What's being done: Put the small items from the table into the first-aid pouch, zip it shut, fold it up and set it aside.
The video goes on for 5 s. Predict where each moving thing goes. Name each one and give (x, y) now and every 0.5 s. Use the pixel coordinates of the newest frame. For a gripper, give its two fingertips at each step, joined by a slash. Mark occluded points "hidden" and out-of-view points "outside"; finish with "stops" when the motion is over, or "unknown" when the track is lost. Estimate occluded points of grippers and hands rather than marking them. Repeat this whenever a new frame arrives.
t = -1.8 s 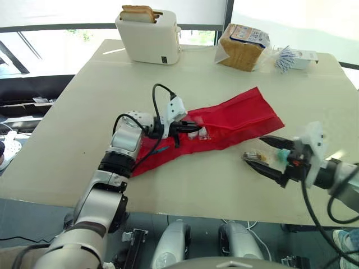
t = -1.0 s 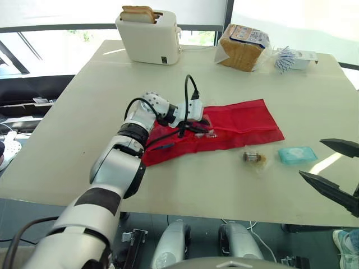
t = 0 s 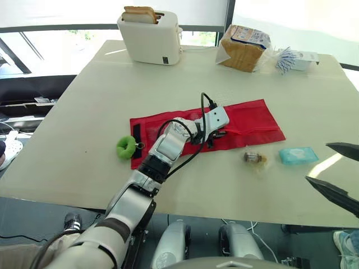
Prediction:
red first-aid pouch: (206, 131) (196, 132) (208, 132) (211, 129) (217, 123) (219, 122) (218, 122) stops
small brown bottle in plastic wrap: (255, 158) (255, 158) (255, 158) (255, 158) (255, 158) (255, 158) (255, 158) (255, 158) (254, 157) (250, 149) (246, 142)
green ring zipper pull: (126, 147) (111, 141) (125, 143) hidden hidden (140, 120) (140, 120) (140, 120) (141, 122) stops
left gripper: (227, 133)/(223, 128) (211, 134)/(210, 130) (219, 131)/(217, 118) (199, 135)/(196, 127) (198, 129)/(197, 121) (212, 132)/(209, 119) (218, 128)/(215, 120) (221, 124)/(218, 122) (223, 123)/(221, 121) stops
right gripper: (305, 177)/(325, 144) (315, 178)/(336, 145) (310, 177)/(331, 145) (306, 173)/(326, 143) (302, 175)/(322, 145) (299, 175)/(320, 145) (290, 177)/(310, 146) (276, 176)/(293, 147) (257, 167)/(264, 143) (250, 157)/(256, 143) (244, 148)/(248, 142)

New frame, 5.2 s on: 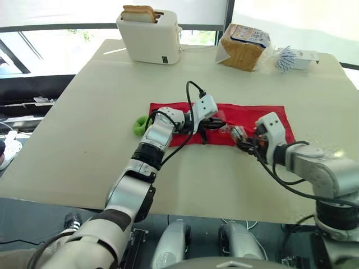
red first-aid pouch: (220, 125) (219, 124) (210, 125) (209, 126) (208, 128) (208, 129) (208, 130) (206, 131) (202, 132) (188, 126) (186, 127)
small brown bottle in plastic wrap: (240, 136) (234, 135) (227, 130) (226, 132) (224, 133) (222, 134) (222, 131) (220, 126) (213, 123) (197, 120) hidden
green ring zipper pull: (142, 126) (140, 131) (134, 142) hidden hidden hidden hidden hidden hidden hidden (105, 137)
left gripper: (226, 123)/(224, 121) (226, 125)/(223, 123) (223, 130)/(222, 128) (222, 132)/(220, 130) (220, 135)/(218, 133) (219, 137)/(217, 134) (220, 136)/(219, 134) (219, 137)/(217, 134) (211, 134)/(209, 130) (199, 124)/(199, 114) (238, 137)/(232, 123)
right gripper: (236, 143)/(241, 138) (230, 139)/(235, 133) (224, 135)/(230, 130) (225, 140)/(232, 133) (225, 145)/(234, 137) (225, 146)/(234, 138) (224, 138)/(227, 130) (223, 137)/(229, 127) (242, 153)/(259, 135) (277, 159)/(295, 136) (288, 164)/(307, 140)

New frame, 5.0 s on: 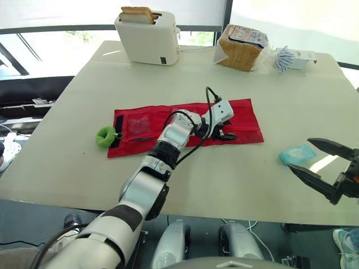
red first-aid pouch: (186, 127) (188, 127) (183, 132) (182, 132) (183, 132) (185, 132) (191, 132) (196, 133) (194, 133) (191, 133) (191, 133)
small brown bottle in plastic wrap: hidden hidden (192, 122) (192, 121) (193, 121) (194, 122) (200, 121) (203, 122) (202, 122) stops
light blue tissue packet: (298, 156) (298, 156) (298, 156) (298, 156) (298, 155) (297, 154) (273, 153) hidden (252, 141) (251, 141) (249, 125)
green ring zipper pull: (105, 137) (108, 136) (106, 122) (106, 121) (107, 122) (109, 123) (114, 127) (117, 132) (115, 134) (113, 136) (113, 137)
left gripper: (238, 137)/(232, 123) (242, 129)/(240, 125) (232, 142)/(231, 139) (233, 140)/(232, 138) (236, 139)/(234, 137) (238, 139)/(236, 137) (246, 138)/(245, 135) (252, 138)/(251, 136) (250, 140)/(248, 137) (247, 140)/(246, 137) (247, 138)/(245, 136)
right gripper: (288, 164)/(307, 140) (290, 169)/(311, 145) (297, 172)/(318, 149) (305, 173)/(316, 147) (302, 169)/(312, 149) (296, 164)/(307, 151) (272, 160)/(280, 152) (252, 148)/(256, 141) (249, 148)/(260, 141) (256, 151)/(259, 149) (251, 140)/(255, 137)

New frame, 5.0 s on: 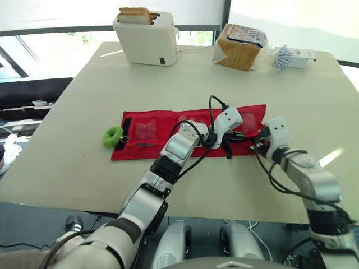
red first-aid pouch: (191, 133) (192, 134) (211, 137) (230, 140) (278, 150) (287, 152) (287, 152) (286, 152) (285, 160) stops
small brown bottle in plastic wrap: (200, 122) (198, 125) (217, 129) (236, 133) (284, 143) (294, 145) (294, 145) (293, 145) (295, 149) stops
light blue tissue packet: (249, 125) (245, 126) (263, 129) (280, 132) (327, 145) (336, 148) stops
green ring zipper pull: (113, 137) (109, 140) (127, 141) (146, 143) (193, 148) (202, 149) (201, 150) (200, 153) (209, 171) (205, 168) (205, 168)
left gripper: (247, 138)/(245, 136) (211, 150)/(204, 131) (196, 156)/(191, 133) (181, 163)/(178, 134) (185, 156)/(181, 132) (202, 140)/(192, 130) (207, 139)/(198, 133) (203, 146)/(199, 141) (210, 166)/(209, 160) (206, 146)/(205, 144) (221, 143)/(218, 145)
right gripper: (251, 140)/(255, 137) (274, 149)/(294, 146) (288, 151)/(299, 148) (301, 154)/(303, 150) (347, 161)/(349, 158) (313, 152)/(331, 128) (283, 156)/(303, 129) (282, 161)/(303, 132) stops

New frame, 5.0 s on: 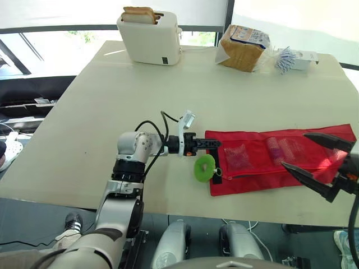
red first-aid pouch: (286, 160) (288, 159) (291, 158) (288, 157) (277, 152) (264, 146) (249, 140) (238, 135) (235, 134) (233, 134) (232, 133)
small brown bottle in plastic wrap: (296, 149) (297, 150) (297, 149) (298, 148) (285, 141) (268, 136) (253, 133) (243, 129) (241, 128) stops
light blue tissue packet: (335, 148) (334, 147) (337, 148) (335, 147) (322, 141) (308, 135) (295, 131) (286, 129) (282, 129) (280, 128) (278, 126)
green ring zipper pull: (205, 168) (208, 167) (213, 162) (228, 155) (256, 151) (293, 146) (332, 138) (337, 138) (326, 142) (321, 142) (320, 141)
left gripper: (221, 143)/(218, 145) (221, 145)/(219, 145) (227, 141)/(225, 141) (222, 141)/(220, 141) (208, 141)/(206, 142) (193, 138)/(190, 139) (176, 131)/(174, 131) (165, 121)/(162, 120) (187, 120)/(179, 109) (207, 138)/(200, 116) (209, 150)/(203, 124)
right gripper: (281, 163)/(303, 134) (262, 166)/(281, 140) (218, 160)/(228, 147) (229, 153)/(234, 147) (260, 151)/(264, 148) (297, 148)/(300, 146) (336, 142)/(339, 140) (342, 143)/(346, 139) (320, 151)/(325, 147) (297, 147)/(302, 150) (292, 143)/(297, 147)

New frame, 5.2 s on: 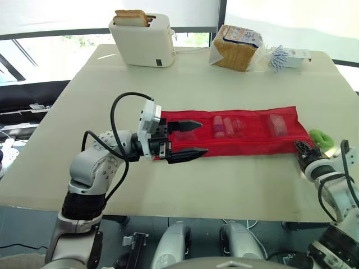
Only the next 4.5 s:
red first-aid pouch: (232, 133) (236, 131) (209, 132) (206, 132) (206, 132) (210, 132) (211, 132) (202, 130) (186, 124) (206, 122)
green ring zipper pull: (321, 141) (317, 130) (250, 121) (229, 140) (217, 151) (221, 151) (224, 151) (214, 149) (193, 148) (204, 152)
left gripper: (208, 150)/(203, 124) (207, 147)/(201, 123) (191, 124)/(184, 102) (166, 134)/(157, 119) (157, 140)/(147, 133) (169, 143)/(164, 142) (179, 146)/(176, 148) (175, 142)/(172, 145) (162, 130)/(160, 131) (200, 129)/(198, 128)
right gripper: (295, 142)/(299, 146) (300, 136)/(302, 138) (247, 140)/(251, 137) (234, 160)/(242, 141) (232, 171)/(243, 141) (250, 167)/(260, 132) (256, 164)/(266, 128) (240, 148)/(248, 123) (209, 121)/(211, 119) (207, 127)/(210, 125)

